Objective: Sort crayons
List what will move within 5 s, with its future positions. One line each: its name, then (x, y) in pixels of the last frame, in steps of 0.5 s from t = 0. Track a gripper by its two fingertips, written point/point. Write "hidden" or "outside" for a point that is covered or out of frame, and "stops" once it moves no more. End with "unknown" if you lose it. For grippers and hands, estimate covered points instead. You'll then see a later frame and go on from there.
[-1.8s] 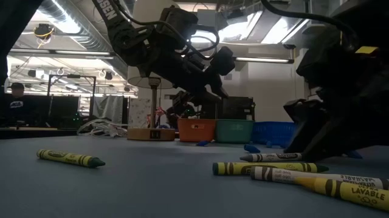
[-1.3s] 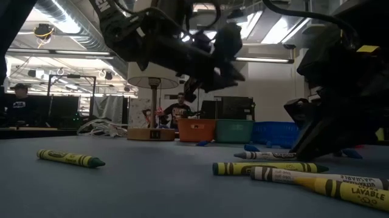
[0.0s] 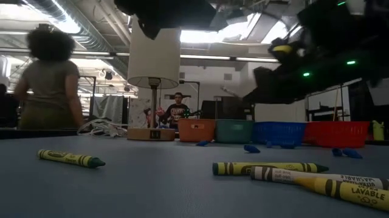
gray crayon: (236, 95) (231, 99) (228, 102) hidden hidden hidden hidden hidden hidden hidden hidden
green crayon: (71, 159) (71, 159) (71, 159) (71, 159) (73, 159) (74, 158) (93, 150) (183, 115) (248, 71) (297, 55) (309, 69)
green crayon: (270, 169) (270, 169) (270, 169) (270, 169) (270, 169) (271, 169) (275, 169) (277, 169) stops
robot's left gripper: (214, 21)/(215, 14) (204, 15)/(204, 6) (150, 62)/(147, 53) (93, 102)/(84, 95) (72, 131)/(58, 131) (70, 167)/(55, 171) (76, 167)/(75, 168) (171, 128)/(170, 128) (251, 68)/(252, 68) (304, 63)/(305, 63) (318, 70)/(319, 69)
robot's right gripper: (245, 100)/(246, 100) (231, 101)/(232, 101) (232, 106)/(234, 106) (230, 108)/(238, 109) (231, 113)/(238, 114) (228, 114)/(235, 115) (223, 92)/(227, 95) (250, 65)/(250, 70) (272, 30)/(268, 38) (278, 18)/(274, 27) (276, 1)/(271, 11)

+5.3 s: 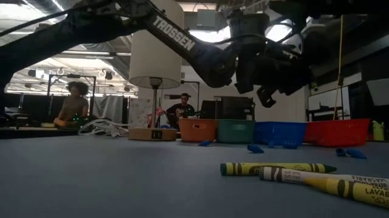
green crayon: (312, 80) (304, 85) (307, 85) (309, 85) (312, 88) (314, 91) (317, 94) (322, 107) hidden hidden hidden
robot's left gripper: (313, 75)/(314, 75) (301, 81)/(302, 80) (309, 87)/(310, 87) (309, 87)/(310, 86) (313, 86)/(313, 86) (314, 83)/(315, 83) (314, 83)/(315, 83) (313, 85)/(318, 82) (350, 85)/(357, 82) (338, 96)/(345, 93) (306, 129)/(314, 127)
robot's right gripper: outside/(271, 6) outside/(271, 2) (275, 12)/(273, 21) (295, 57)/(299, 62) (306, 75)/(312, 80) (306, 85)/(311, 88) (308, 86)/(308, 87) (313, 89)/(314, 90) (313, 91)/(319, 92) stops

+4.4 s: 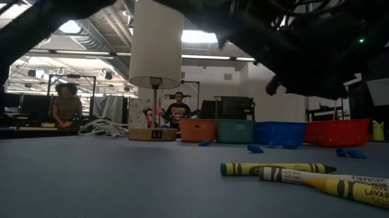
robot's left gripper: (345, 92)/(351, 89) (306, 128)/(313, 126) (296, 137)/(306, 134) (288, 142)/(299, 138) (302, 137)/(315, 133) (309, 130)/(323, 127) (320, 151)/(336, 150) (316, 151)/(330, 151) (309, 152)/(338, 151) (304, 169)/(331, 171) (316, 169)/(323, 170)

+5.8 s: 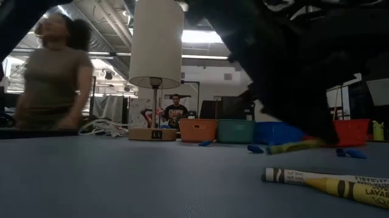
green crayon: (301, 145) (320, 101) (327, 74) (325, 53) (325, 46) hidden hidden hidden hidden hidden hidden
robot's left gripper: (327, 142)/(328, 142) (341, 78)/(342, 78) (332, 67)/(333, 66) (328, 38)/(329, 38) (327, 30)/(328, 29) (327, 29)/(328, 28) (327, 29)/(328, 28) (325, 32)/(332, 25) (286, 48)/(293, 45) (209, 86)/(211, 89) (142, 91)/(142, 92)
robot's right gripper: (313, 91)/(319, 92) (316, 92)/(319, 96) (351, 88)/(349, 95) (332, 71)/(328, 80) (337, 62)/(331, 73) (317, 47)/(311, 59) (314, 53)/(312, 57) (316, 58)/(315, 61) (313, 67)/(313, 69) (305, 81)/(306, 81) (305, 92)/(306, 92)

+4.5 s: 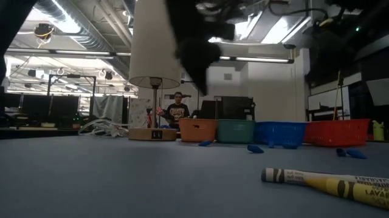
robot's left gripper: (209, 86)/(211, 89) (142, 91)/(142, 92) (140, 84)/(140, 82) (149, 73)/(149, 69) (150, 70)/(150, 66) (149, 70)/(149, 66) (150, 70)/(151, 66) stops
robot's right gripper: (305, 81)/(306, 81) (305, 92)/(306, 92) (302, 93)/(305, 93) (293, 24)/(285, 40) (339, 42)/(319, 60) (334, 61)/(318, 78) (348, 44)/(326, 66) (370, 93)/(330, 99) (377, 112)/(334, 119) (364, 139)/(326, 142) outside/(343, 182)

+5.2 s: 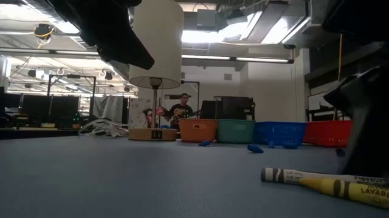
gray crayon: (332, 181) (333, 181) (334, 180) (310, 159) (267, 125) (239, 108) (235, 113) (235, 113) hidden hidden hidden
robot's left gripper: (153, 68)/(153, 64) (152, 68)/(153, 64) (152, 68)/(153, 64) (152, 68)/(153, 64) (155, 65)/(155, 60) (157, 62)/(157, 57) stops
robot's right gripper: outside/(360, 187) outside/(366, 208) outside (332, 142)/(329, 141) (251, 96)/(252, 95) (245, 110)/(246, 110) (234, 112)/(236, 112) (232, 112)/(238, 112) (226, 115)/(232, 115) (221, 104)/(225, 106) (292, 84)/(283, 93)

